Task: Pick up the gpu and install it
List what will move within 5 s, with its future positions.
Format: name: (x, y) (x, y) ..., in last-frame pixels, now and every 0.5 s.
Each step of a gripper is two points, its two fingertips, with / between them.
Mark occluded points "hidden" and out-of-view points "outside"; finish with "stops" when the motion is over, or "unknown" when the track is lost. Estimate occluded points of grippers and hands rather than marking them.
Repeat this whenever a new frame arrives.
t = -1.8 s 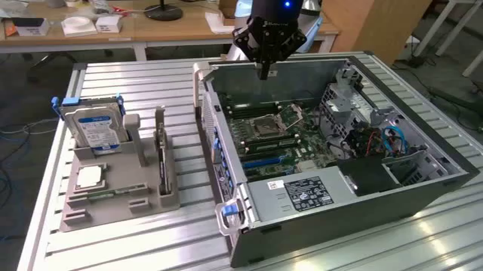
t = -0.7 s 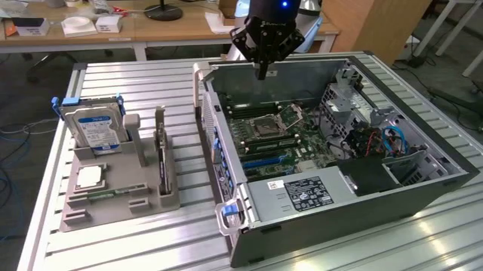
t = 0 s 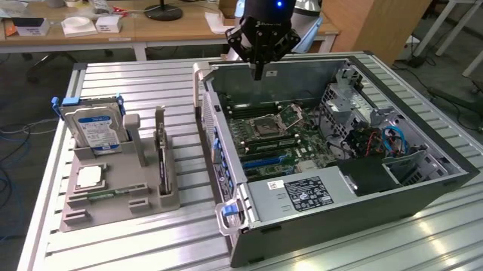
gripper: (256, 80)/(256, 80) (253, 80)/(253, 80) (250, 80)/(250, 80) (248, 80)/(248, 80) (245, 81)/(245, 81) (242, 81)/(242, 81) (239, 81)/(239, 81) (237, 81)/(237, 81) (235, 81)/(234, 81) (232, 82)/(232, 82) (229, 82)/(229, 82)

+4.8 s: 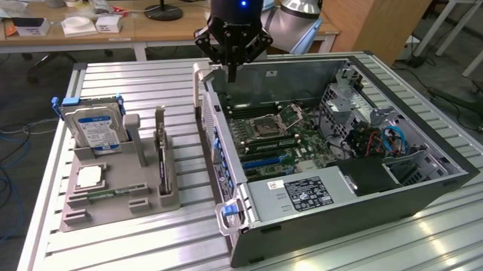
gripper: (230, 82)/(230, 82) (227, 82)/(227, 82) (225, 82)/(225, 82) (222, 83)/(222, 83) (220, 83)/(220, 83) (217, 83)/(217, 83) (215, 83)/(215, 83) (212, 84)/(212, 84) (209, 84)/(209, 84) (207, 84)/(206, 84) (204, 84)/(204, 84)

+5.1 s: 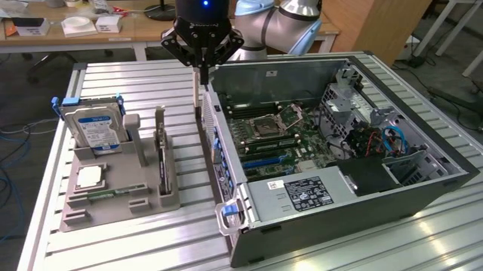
gripper: (204, 84)/(203, 84) (201, 85)/(201, 85) (198, 85)/(198, 85) (196, 85)/(196, 85) (193, 85)/(193, 85) (190, 86)/(190, 86) (187, 86)/(187, 86) (185, 86)/(185, 86) (182, 87)/(182, 87) (179, 87)/(179, 87) (176, 87)/(176, 87)

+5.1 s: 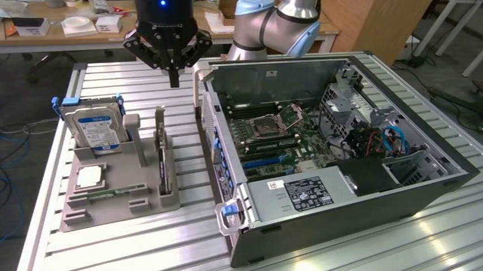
gripper: (175, 87)/(175, 87) (172, 88)/(172, 88) (168, 88)/(168, 88) (164, 88)/(164, 88) (161, 89)/(161, 89) (158, 89)/(158, 89) (157, 89)/(156, 89) (156, 89)/(156, 89) (156, 89)/(156, 89) (158, 89)/(154, 89) (165, 89)/(148, 90)

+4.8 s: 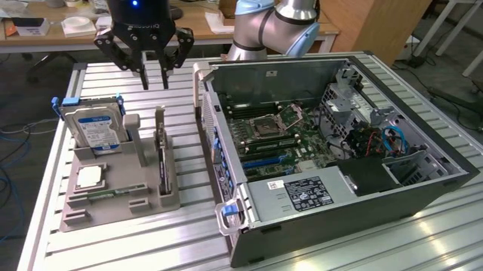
gripper: (161, 89)/(151, 90) (168, 88)/(144, 90) (171, 89)/(141, 91) (171, 89)/(141, 91) (170, 89)/(140, 92) (167, 90)/(137, 94) (167, 93)/(136, 97) (167, 96)/(136, 100) stops

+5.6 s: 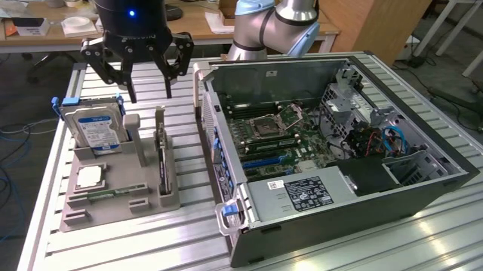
gripper: (167, 98)/(136, 103) (167, 99)/(136, 103) (168, 100)/(136, 104) (168, 101)/(136, 105) (168, 102)/(136, 107) (168, 103)/(137, 108) (169, 105)/(138, 109) (169, 106)/(138, 111) stops

